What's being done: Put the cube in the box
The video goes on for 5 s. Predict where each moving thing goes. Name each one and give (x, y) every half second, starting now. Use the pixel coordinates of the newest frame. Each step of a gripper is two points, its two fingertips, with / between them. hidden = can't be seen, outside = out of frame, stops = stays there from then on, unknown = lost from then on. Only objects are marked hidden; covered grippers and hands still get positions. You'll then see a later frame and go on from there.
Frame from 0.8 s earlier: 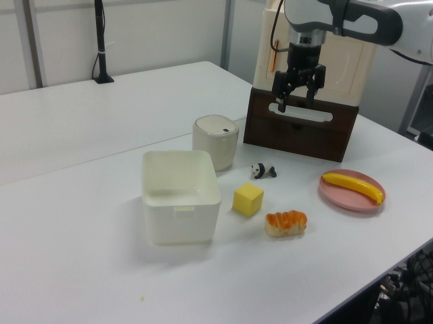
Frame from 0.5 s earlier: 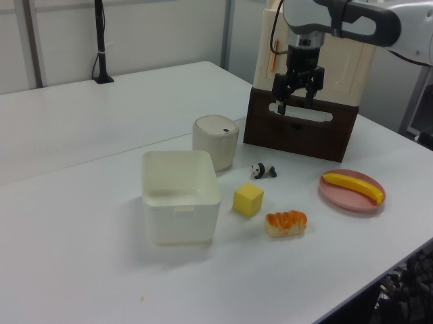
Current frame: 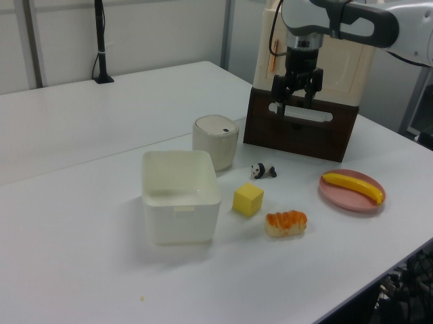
yellow cube: (248, 199) (248, 199) (248, 199) (248, 199) (248, 199) (248, 199) (248, 199) (247, 200) (249, 185) (251, 143) (213, 151)
gripper: (307, 108)/(282, 115) (307, 108)/(283, 115) (303, 128)/(284, 134) (279, 157)/(263, 166) (269, 181)/(255, 195) (265, 184)/(251, 199) (268, 174)/(255, 188) (264, 187)/(251, 202) (258, 194)/(250, 204) (264, 141)/(256, 147) (225, 152)/(213, 158)

